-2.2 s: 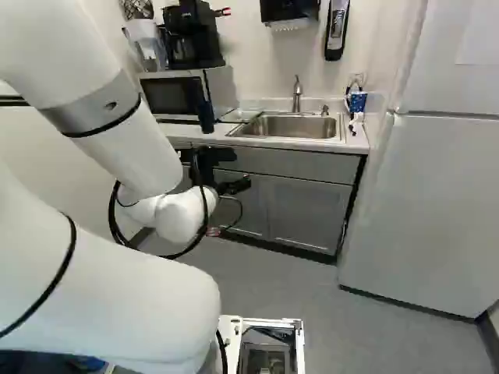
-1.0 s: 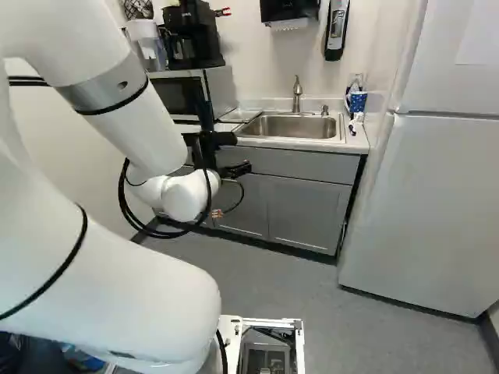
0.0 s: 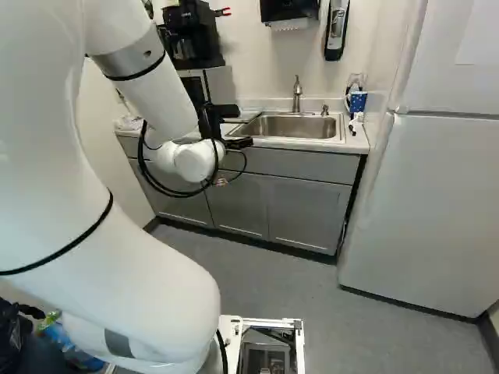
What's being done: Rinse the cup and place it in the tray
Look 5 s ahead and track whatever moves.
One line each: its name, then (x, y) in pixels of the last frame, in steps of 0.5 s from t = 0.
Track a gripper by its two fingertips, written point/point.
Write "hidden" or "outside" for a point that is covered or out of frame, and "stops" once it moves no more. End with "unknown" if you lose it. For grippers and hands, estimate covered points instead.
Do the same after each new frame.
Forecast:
black gripper with orange tips: (210, 141)/(250, 140) (211, 135)/(251, 134) (214, 132)/(254, 132) (218, 129)/(258, 129) (221, 125)/(261, 126) (224, 122)/(264, 122) (226, 117)/(266, 118) (228, 112)/(269, 114) (231, 107)/(271, 109) (233, 102)/(274, 103) (235, 93)/(276, 93)

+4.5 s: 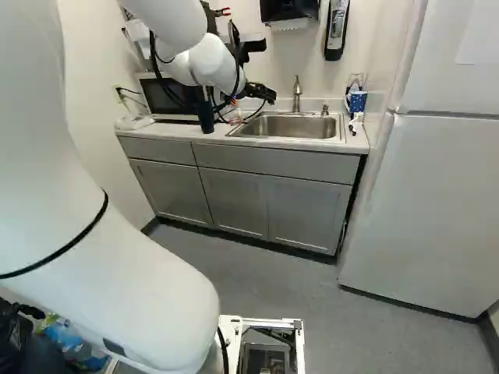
dark blue cup: (205, 117) (205, 117) (205, 117) (205, 117) (205, 117) (206, 117) (207, 118) (206, 119) (206, 120) (206, 123) (200, 126)
metal faucet handle: (297, 82) (297, 82) (297, 82) (297, 82) (297, 82) (299, 82) (303, 82) (306, 82) (314, 83) (323, 85) (324, 87)
black gripper with orange tips: (233, 102)/(274, 103) (235, 93)/(276, 93) (238, 84)/(278, 83) (240, 75)/(280, 74) (242, 69)/(282, 67) stops

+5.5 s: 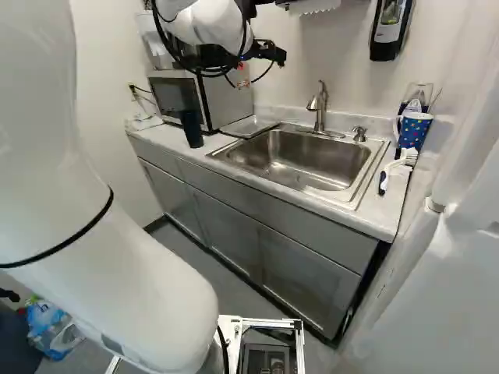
black gripper with orange tips: (242, 66)/(283, 64) (244, 67)/(284, 65) (251, 70)/(290, 68) (260, 75)/(299, 75) (268, 82)/(306, 84) (273, 82)/(311, 84) (279, 82)/(316, 84) (282, 83)/(319, 84) (285, 82)/(321, 84) (286, 79)/(322, 79) (283, 78)/(319, 79)

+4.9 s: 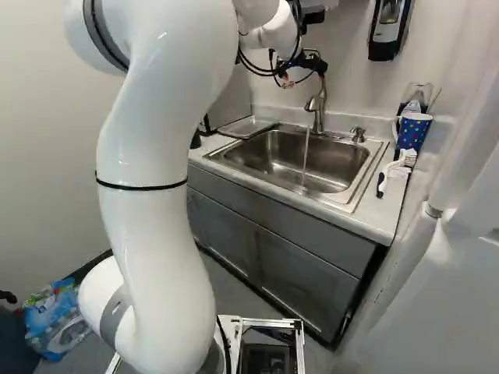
black gripper with orange tips: (285, 78)/(321, 79) (274, 78)/(310, 79) (266, 86)/(302, 86) (260, 97)/(298, 98) (255, 109)/(293, 111) (258, 120)/(299, 122) (265, 123)/(306, 127) (262, 123)/(303, 127) (247, 123)/(288, 128) (230, 124)/(272, 127) (215, 126)/(257, 126)

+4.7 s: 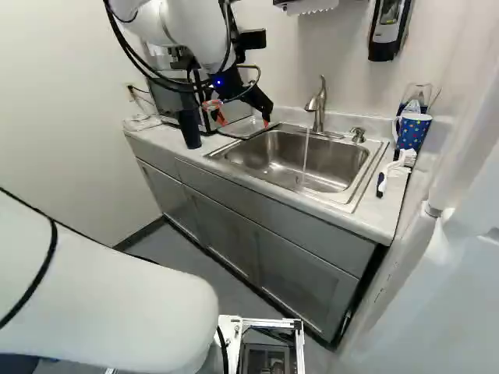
black gripper with orange tips: (224, 125)/(266, 127) (210, 127)/(251, 125) (193, 128)/(235, 125) (179, 128)/(221, 124) (171, 131)/(213, 127) (168, 134)/(209, 131) (170, 137)/(209, 133) (172, 137)/(209, 134) stops

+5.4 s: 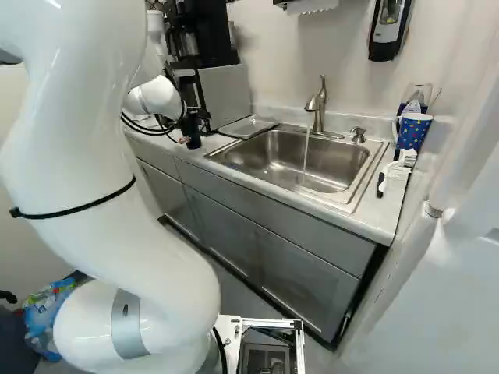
dark blue cup: (189, 129) (189, 129) (189, 129) (189, 129) (189, 129) (190, 129) (193, 125) (200, 116) (208, 109) (219, 108) (230, 106)
black gripper with orange tips: (174, 134)/(208, 131) (174, 134)/(208, 131) (175, 134)/(208, 130) (175, 134)/(208, 130) (179, 134)/(204, 130) (181, 133)/(200, 129) (185, 128)/(203, 125) (192, 120)/(210, 116) (199, 113)/(218, 109) (211, 111)/(228, 108) (221, 109)/(240, 106)

